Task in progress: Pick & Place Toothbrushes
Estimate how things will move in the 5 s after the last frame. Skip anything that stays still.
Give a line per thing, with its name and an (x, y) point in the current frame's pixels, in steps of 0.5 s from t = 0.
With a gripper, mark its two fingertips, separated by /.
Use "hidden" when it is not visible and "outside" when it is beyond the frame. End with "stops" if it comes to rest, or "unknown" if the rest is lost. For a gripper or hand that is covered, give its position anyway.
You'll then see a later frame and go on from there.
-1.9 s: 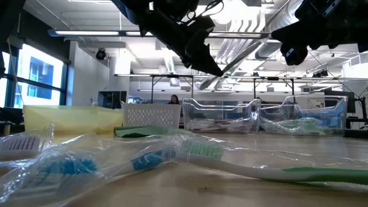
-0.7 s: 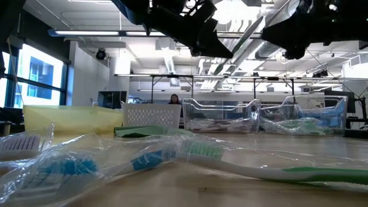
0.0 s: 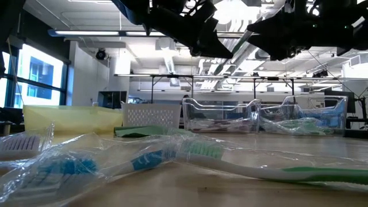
green toothbrush in clear wrapper: (238, 45) (238, 47) (237, 49) (237, 51) (241, 57) (255, 64) (278, 74) (293, 93) (295, 111) (295, 123) (295, 124)
robot's left gripper: (231, 57)/(231, 57) (230, 58)/(231, 58) (230, 58)/(231, 58) (230, 48)/(233, 48) (213, 36)/(214, 35) (202, 39)/(203, 39) (193, 42)/(193, 41) (192, 44)/(192, 43) stops
robot's right gripper: (247, 29)/(245, 38) (245, 30)/(244, 31) (245, 30)/(244, 31) (244, 35)/(244, 36) (247, 43)/(247, 44) (250, 46)/(251, 46) (273, 61)/(274, 61) (286, 81)/(287, 81) (285, 81)/(294, 81) (270, 67)/(275, 69) (258, 52)/(258, 53)

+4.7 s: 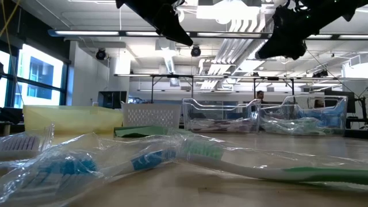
robot's left gripper: (191, 45)/(191, 44) (193, 43)/(192, 42) (195, 41)/(194, 39) (196, 34)/(195, 36) (176, 12)/(173, 16) (158, 6)/(155, 10) (158, 8)/(154, 10) (158, 8)/(156, 3) (158, 9)/(155, 4) (157, 12)/(154, 8) (157, 12)/(154, 9)
robot's right gripper: (258, 55)/(260, 58) (258, 51)/(258, 52) (257, 51)/(257, 51) (251, 29)/(251, 30) (260, 20)/(260, 20) (273, 6)/(272, 7) (276, 10)/(276, 11) (278, 9)/(278, 9) (279, 7)/(279, 7) stops

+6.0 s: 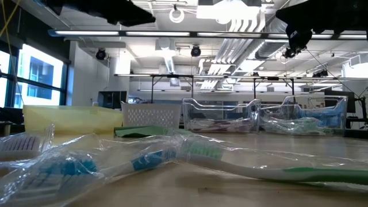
robot's left gripper: (156, 18)/(152, 15) (146, 20)/(136, 10) (133, 7)/outside (122, 4)/outside (128, 26)/(109, 13) (125, 40)/(104, 29) (95, 23)/(61, 7) (81, 83)/(31, 76) (73, 101)/(13, 91) (58, 127)/outside (22, 166)/outside
robot's right gripper: (276, 14)/(276, 15) (275, 24)/(275, 24) (272, 27)/(272, 28) (271, 27)/(271, 27) (270, 29)/(270, 29) (268, 32)/(268, 32) (266, 36)/(266, 36) (263, 48)/(263, 48) (262, 52)/(262, 53) (262, 53)/(262, 53) (264, 56)/(264, 56)

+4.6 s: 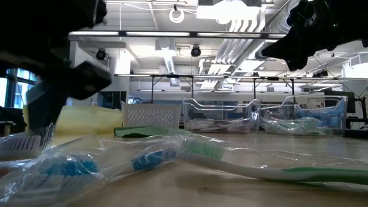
purple toothbrush in clear wrapper: (21, 147) (18, 148) (21, 149) (45, 111) (118, 65) (192, 20) (200, 15) (208, 11) (211, 9) stops
robot's left gripper: (40, 143)/outside (18, 167)/outside (7, 168)/outside (82, 110)/(73, 108) (176, 27)/(174, 24) outside outside outside outside stops
robot's right gripper: (263, 53)/(263, 53) (264, 56)/(264, 57) (264, 56)/(264, 57) (265, 38)/(265, 38) (288, 1)/(288, 1) (281, 7)/(280, 8) (259, 1)/(257, 4) (239, 1)/(236, 13) (207, 9)/(207, 19) (203, 17)/(204, 20) (203, 16)/(203, 18)

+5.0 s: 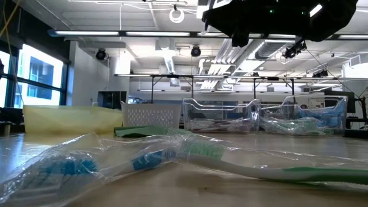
purple toothbrush in clear wrapper: (210, 9) (214, 7) (228, 14) (225, 50) (222, 86) (224, 109) (223, 120) stops
robot's right gripper: (203, 16)/(203, 18) (209, 13)/(209, 15) (221, 30)/(221, 32) (224, 66)/(225, 66) (227, 99)/(228, 99) (236, 111)/(237, 110) (234, 106)/(238, 101) (222, 67)/(224, 67) (221, 43)/(221, 44) (231, 38)/(231, 38) (232, 8)/(232, 9)

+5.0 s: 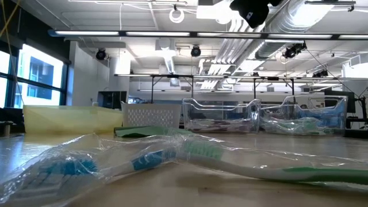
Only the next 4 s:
robot's left gripper: outside outside outside outside outside outside (156, 53)/(163, 20) (160, 70)/(169, 31) (170, 87)/(184, 52)
robot's right gripper: (232, 8)/(232, 9) outside outside outside outside outside outside (304, 16)/(304, 16) (286, 40)/(286, 40)

